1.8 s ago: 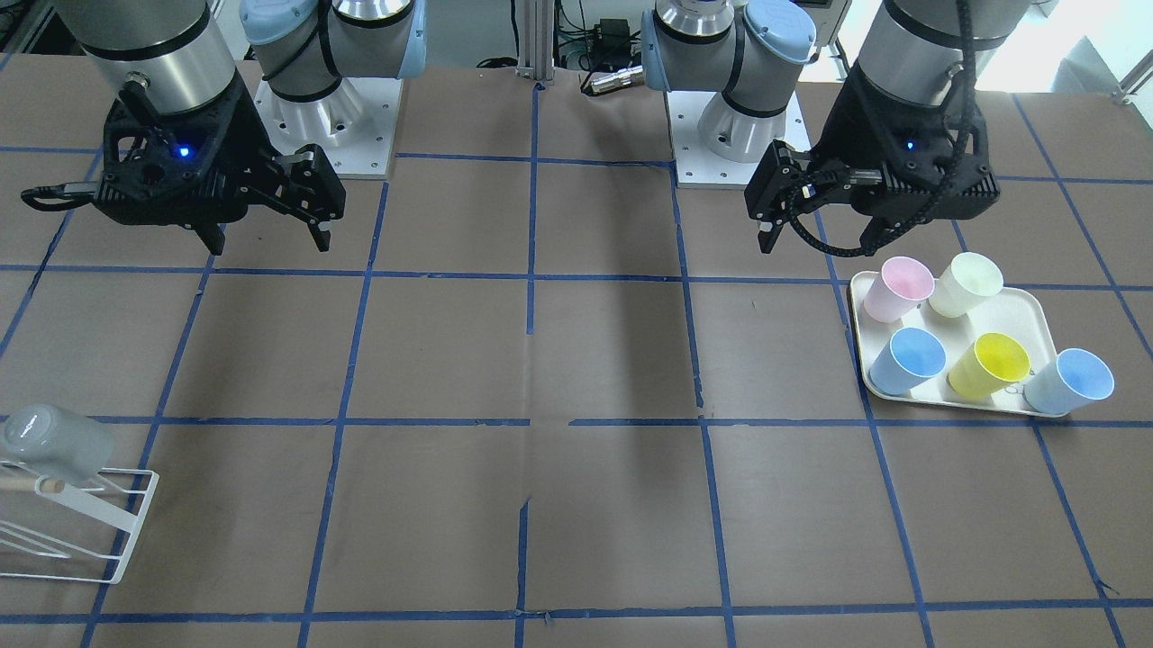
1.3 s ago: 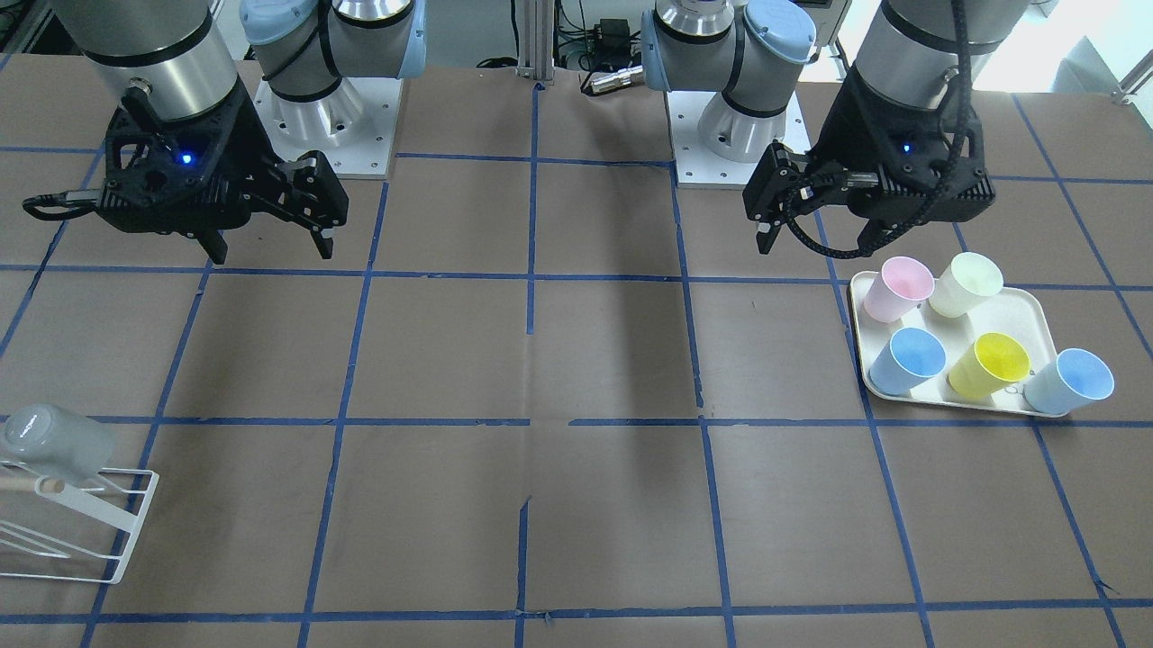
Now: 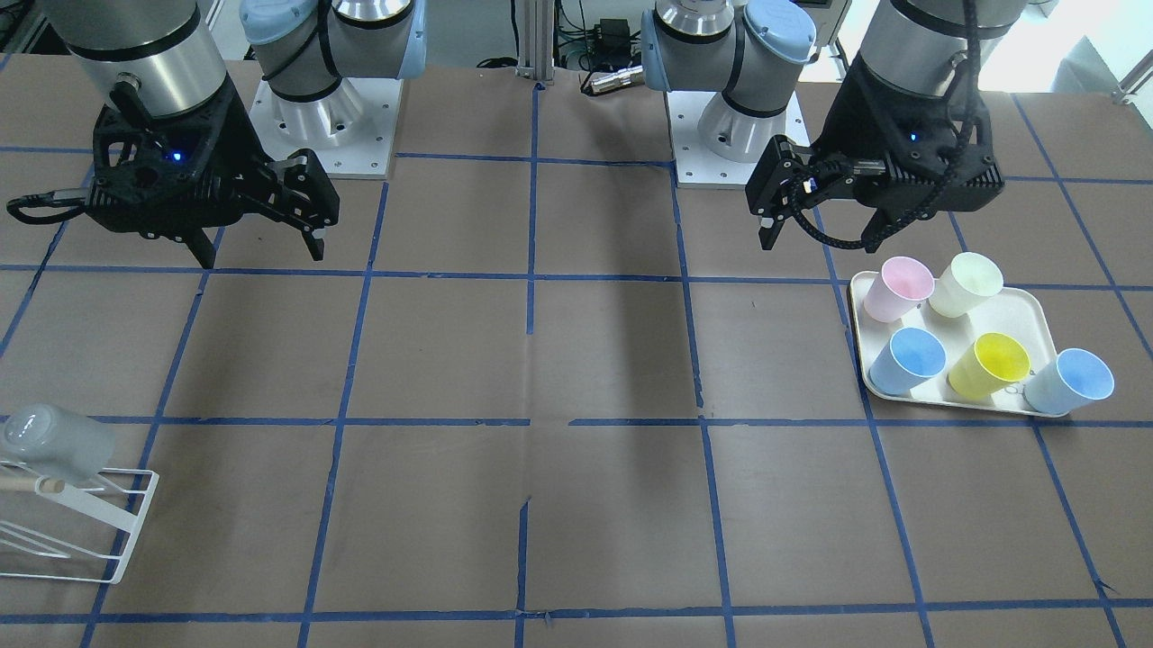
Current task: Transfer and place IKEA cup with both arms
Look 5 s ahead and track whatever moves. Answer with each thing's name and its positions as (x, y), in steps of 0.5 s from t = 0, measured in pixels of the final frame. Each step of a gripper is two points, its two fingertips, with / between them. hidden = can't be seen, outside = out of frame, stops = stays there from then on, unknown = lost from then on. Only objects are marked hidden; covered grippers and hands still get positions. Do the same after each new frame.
robot's right gripper: (315, 258)/(216, 265) (314, 258)/(214, 265) (312, 256)/(212, 263) (312, 252)/(211, 259) (312, 253)/(212, 259) (312, 252)/(212, 258) (313, 252)/(212, 258) (313, 252)/(212, 258) (313, 252)/(213, 258) (300, 255)/(199, 260) (164, 272)/(61, 266)

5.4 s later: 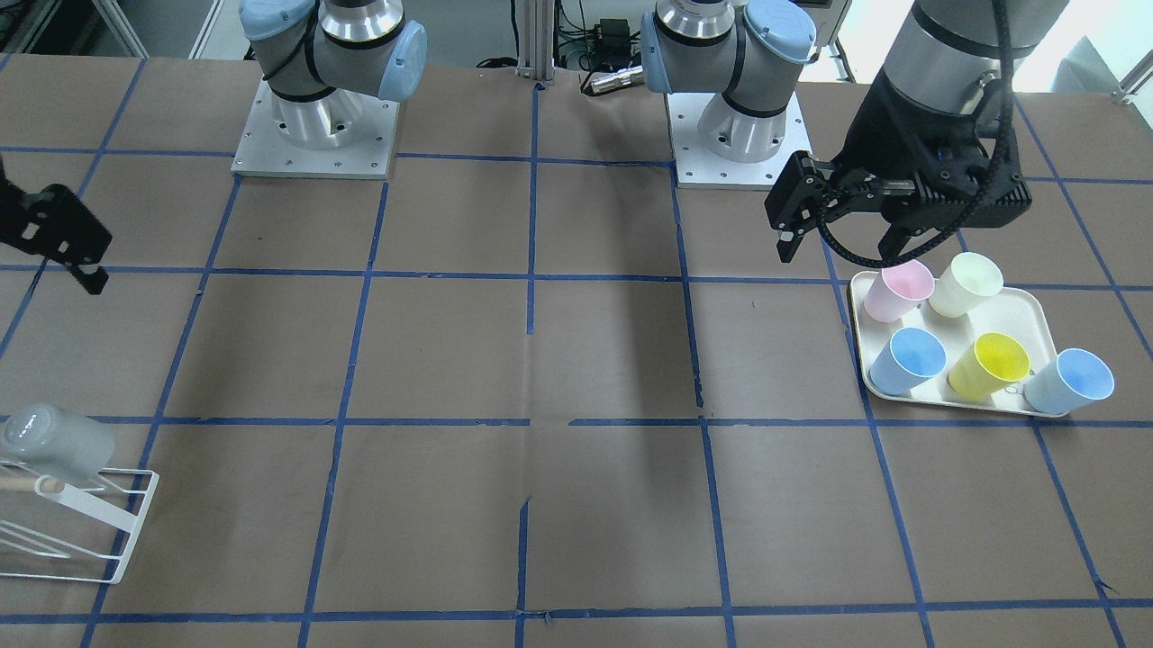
light grey plastic cup: (58, 443) (58, 443) (58, 443) (58, 443) (55, 445) (52, 446) (54, 406) (133, 360) (266, 311) (353, 283) (436, 257)
robot's left gripper: (878, 260)/(786, 260) (874, 256)/(783, 256) (875, 254)/(784, 253) (878, 251)/(787, 251) (886, 254)/(793, 255) (886, 253)/(794, 254) (884, 253)/(793, 254) (857, 253)/(772, 251) (809, 270)/(756, 264) (672, 297)/(658, 287) (569, 267)/(554, 250)
robot's right gripper: (59, 319)/outside (55, 387)/outside (79, 427)/outside (80, 432)/(0, 426) (70, 436)/(9, 431) (54, 436)/outside (34, 393)/outside (115, 349)/(65, 352) (249, 292)/(228, 308) (375, 255)/(367, 280) (451, 227)/(445, 254)

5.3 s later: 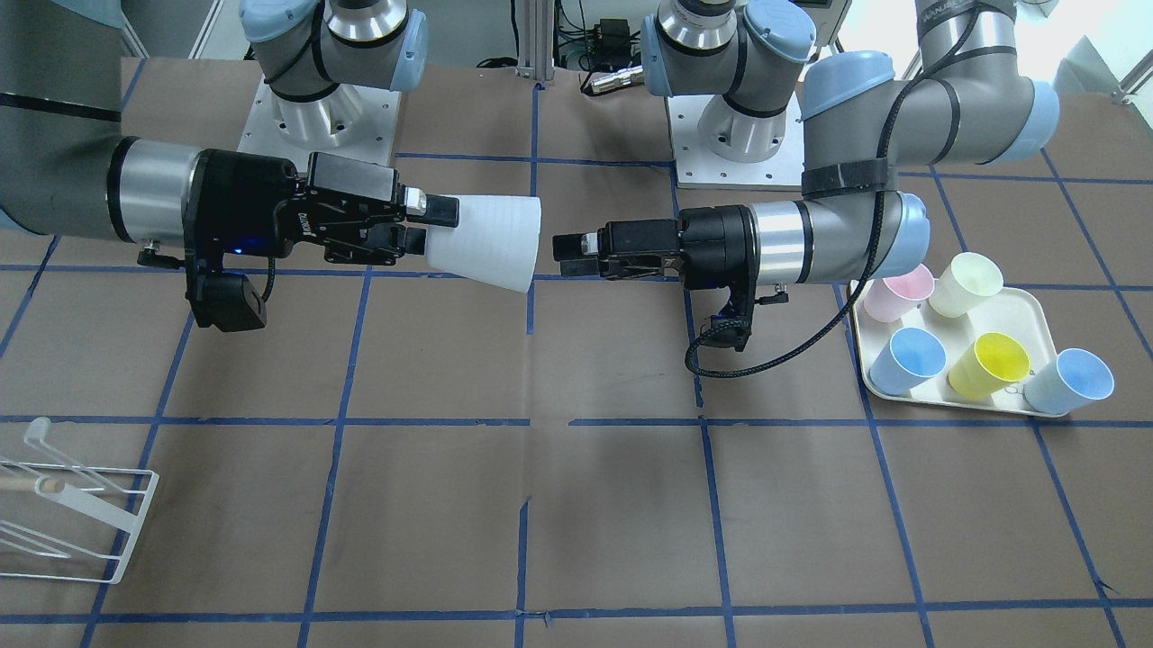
light grey plastic cup: (485, 241) (499, 228) (514, 215) (515, 215) (511, 216) (508, 216) (524, 221) (566, 233) (635, 241) (805, 231) (975, 221)
robot's left gripper: (557, 266)/(549, 249) (541, 275)/(546, 261) (525, 256)/(532, 237) (523, 246)/(529, 224) (512, 241)/(516, 228) (515, 236)/(515, 233) (517, 232)/(517, 230) (550, 238)/(550, 237) (677, 260)/(676, 260) (862, 244)/(859, 244) (1025, 227)/(1022, 226)
robot's right gripper: (460, 217)/(454, 245) (489, 186)/(479, 217) (496, 185)/(485, 217) (492, 190)/(482, 222) (491, 191)/(481, 222) (493, 189)/(482, 220) (469, 183)/(456, 231) (352, 223)/(342, 262) (316, 247)/(272, 268) (301, 267)/(224, 271) (341, 249)/(248, 248)

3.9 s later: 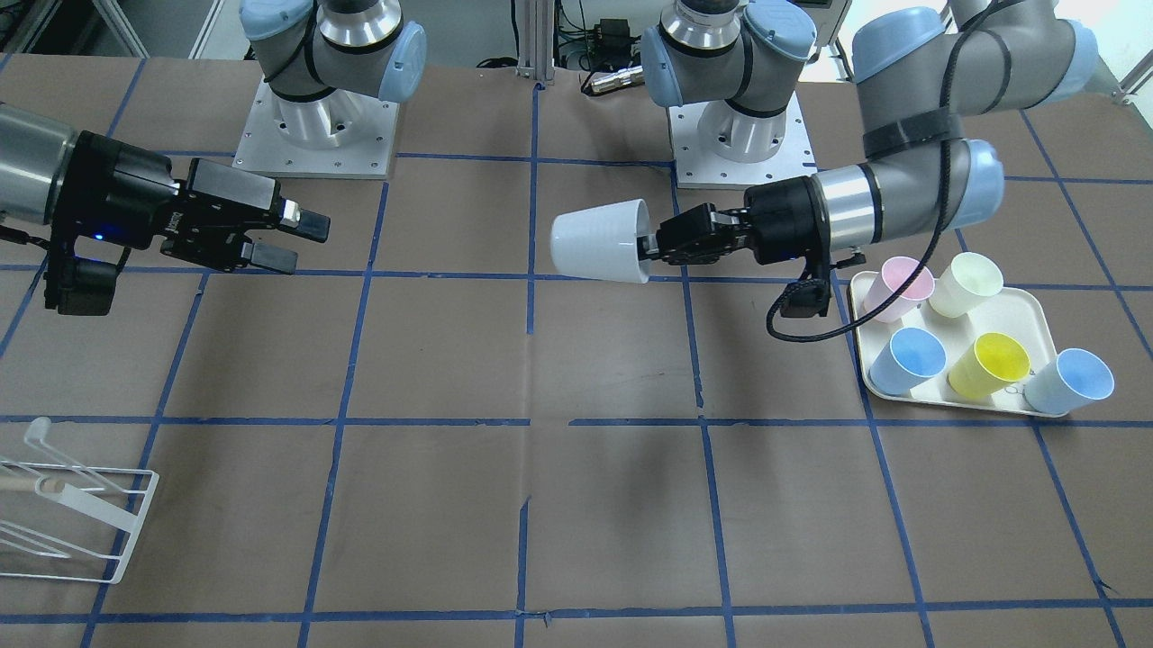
light grey plastic cup: (600, 243) (770, 233) (940, 223) (1033, 231) (1044, 259) (1056, 286) (1045, 289) stops
robot's left gripper: (643, 258)/(642, 257) (827, 249)/(826, 249) (996, 230)/(993, 229) (1094, 239)/(1091, 238) (1101, 277)/(1099, 276) (1084, 295)/(1082, 294) (1071, 300)/(1069, 299) (1069, 301)/(1066, 300) (1075, 306)/(1058, 296) (1124, 298)/(1073, 274) outside/(1112, 255)
robot's right gripper: (323, 241)/(287, 267) (296, 263)/(224, 269) (337, 258)/(246, 257) (339, 227)/(239, 227) (339, 230)/(240, 230) (340, 238)/(240, 238) (341, 237)/(242, 237) (342, 237)/(243, 237) stops

